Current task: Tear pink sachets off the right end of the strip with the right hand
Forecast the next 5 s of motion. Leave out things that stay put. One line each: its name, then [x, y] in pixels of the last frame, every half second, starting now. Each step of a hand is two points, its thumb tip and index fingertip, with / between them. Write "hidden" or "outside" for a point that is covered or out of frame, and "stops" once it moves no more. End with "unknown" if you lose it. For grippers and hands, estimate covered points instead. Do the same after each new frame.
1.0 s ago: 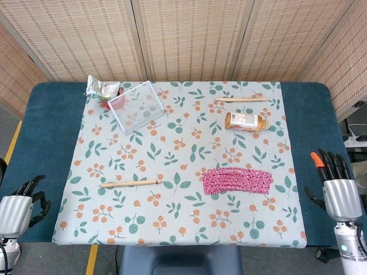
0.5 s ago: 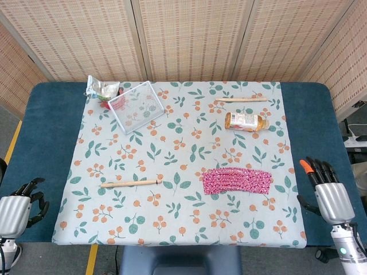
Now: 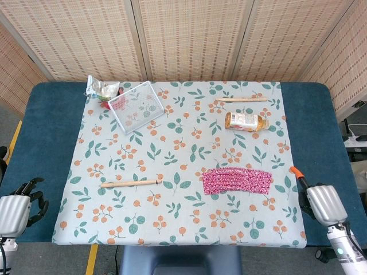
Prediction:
pink patterned sachet: [264, 183] [264, 183] [264, 183] [264, 182] [266, 179] [272, 174] [272, 174] [272, 174] [274, 173] stops
right robot hand: [302, 194]/[291, 168] [284, 188]/[273, 169] [269, 196]/[259, 180] [273, 199]/[263, 183] [277, 195]/[268, 179] [287, 185]/[280, 168] [288, 186]/[280, 168] [282, 192]/[271, 177] [288, 188]/[279, 172] [288, 187]/[279, 171] [279, 197]/[266, 181]

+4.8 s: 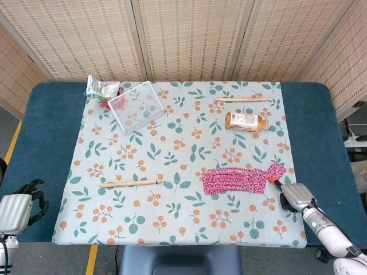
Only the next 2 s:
pink patterned sachet: [259, 182] [259, 182] [264, 190] [268, 200] [275, 214]
right robot hand: [282, 194]/[270, 179] [274, 200]/[261, 185] [282, 209]/[270, 193] [288, 218]/[275, 202] [293, 223]/[279, 210]

